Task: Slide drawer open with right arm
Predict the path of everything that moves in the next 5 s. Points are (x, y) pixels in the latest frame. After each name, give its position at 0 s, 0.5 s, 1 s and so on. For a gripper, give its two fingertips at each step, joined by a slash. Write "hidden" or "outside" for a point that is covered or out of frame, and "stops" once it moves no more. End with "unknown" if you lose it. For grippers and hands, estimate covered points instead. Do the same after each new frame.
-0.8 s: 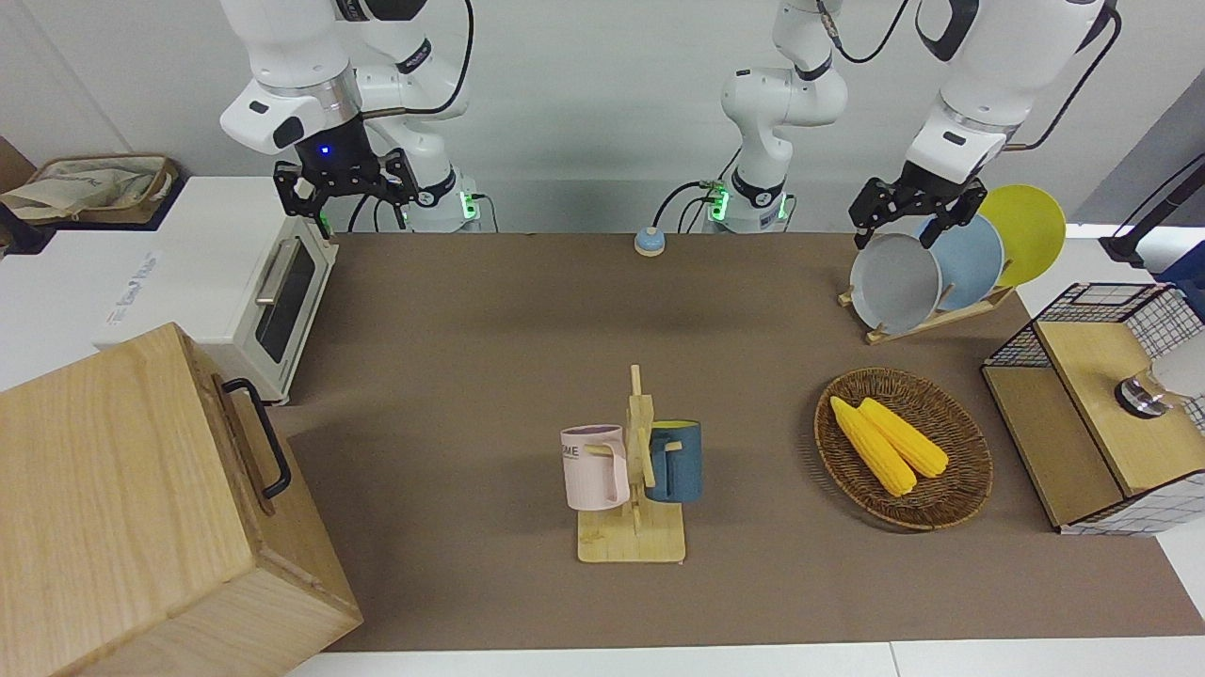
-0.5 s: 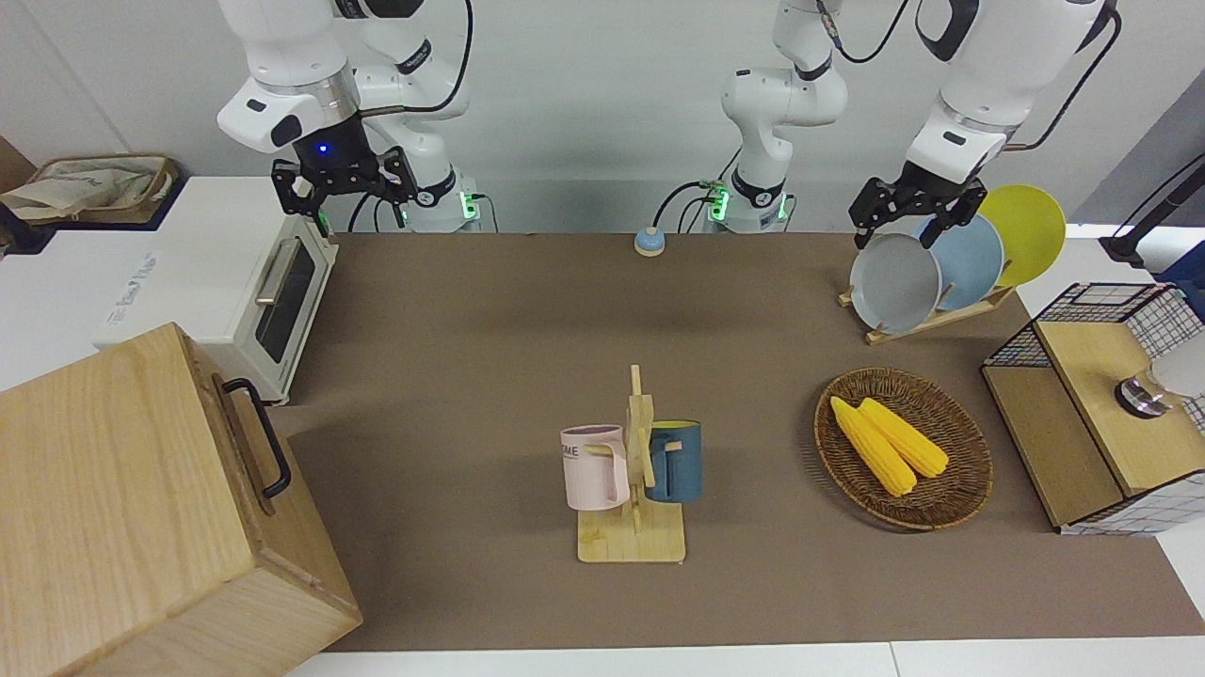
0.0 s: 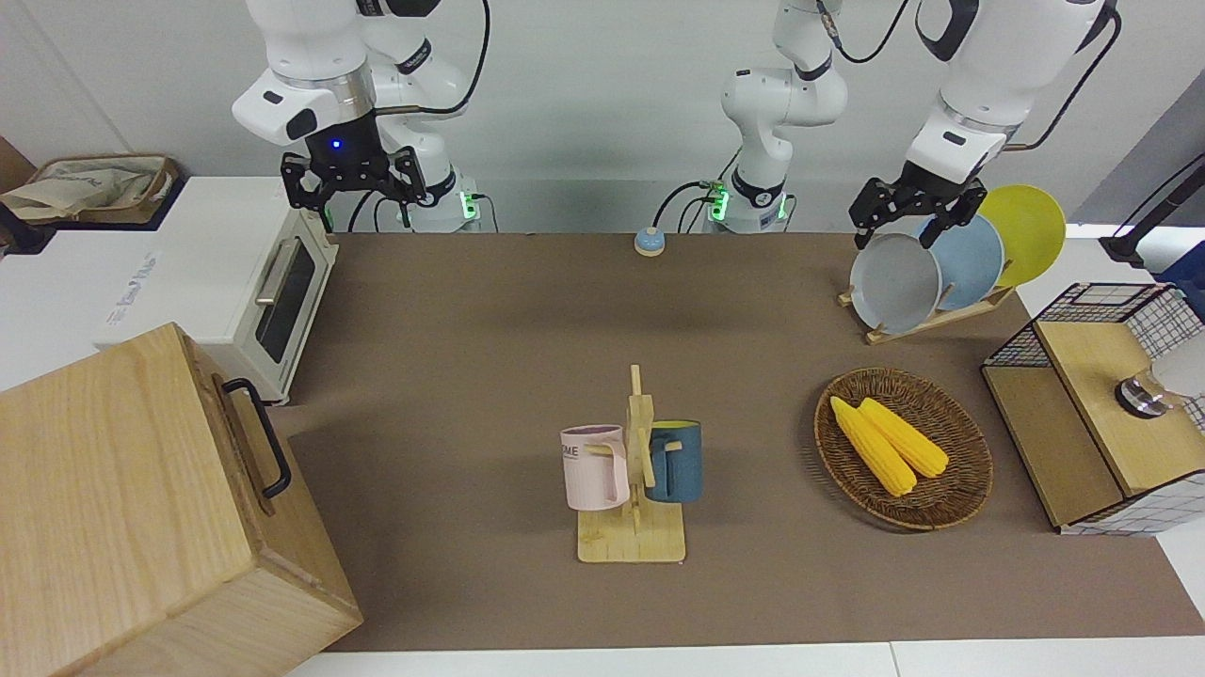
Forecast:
wooden drawer with black handle: (158, 502) (158, 502) (158, 502) (158, 502) (158, 502) (158, 502) (158, 502) (158, 502) (158, 502) (179, 491) (235, 461)
robot's right gripper: (334, 229)/(405, 224) (347, 229)/(417, 239) (346, 267)/(405, 290) (378, 314)/(419, 345) (338, 342)/(371, 376) (300, 370)/(334, 402) (271, 399)/(306, 429) (247, 421)/(282, 446) (248, 442)/(257, 448) (269, 433)/(277, 438) (334, 399)/(341, 406)

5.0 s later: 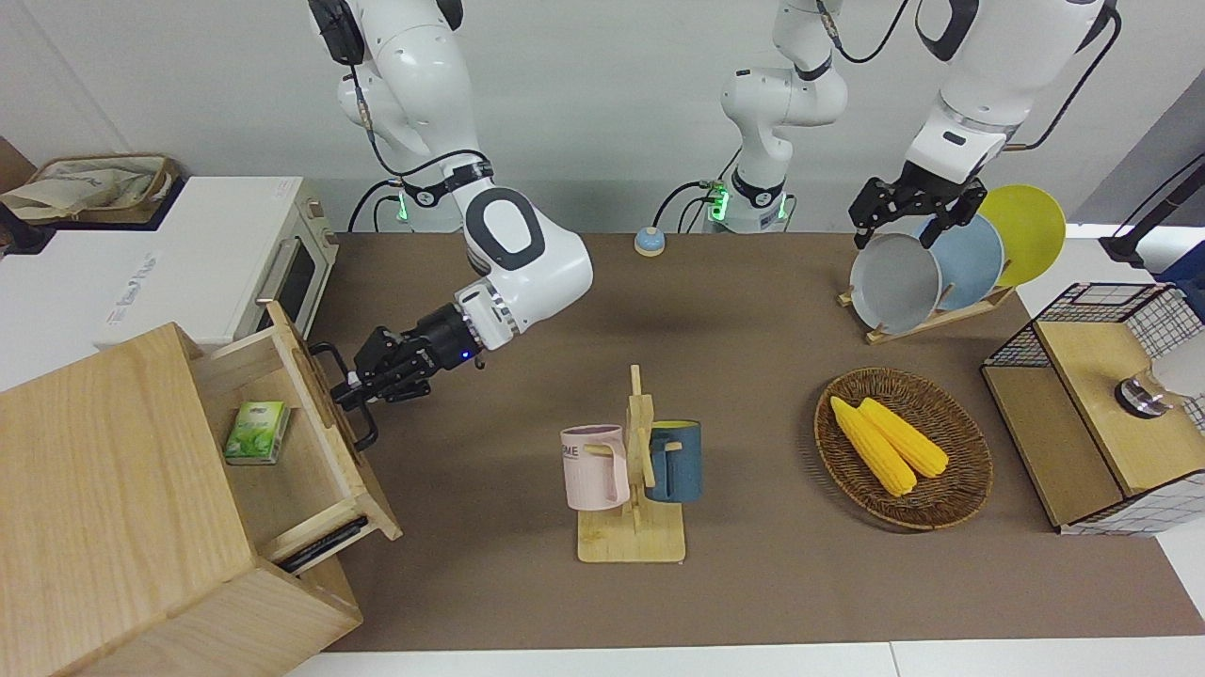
wooden drawer with black handle: (235, 461) (281, 437) (326, 414) (335, 409) (343, 405) stops
small green box: (256, 433) (308, 405) (360, 378) (369, 374) (379, 369) stops
robot's right gripper: (334, 399)/(341, 406) (395, 367)/(401, 373) (433, 343)/(438, 349) (454, 328)/(459, 335) (455, 294)/(473, 320) (453, 284)/(478, 321) (463, 270)/(491, 306) (446, 235)/(499, 258) (394, 224)/(462, 231) (354, 213)/(423, 210) (325, 218)/(392, 213)

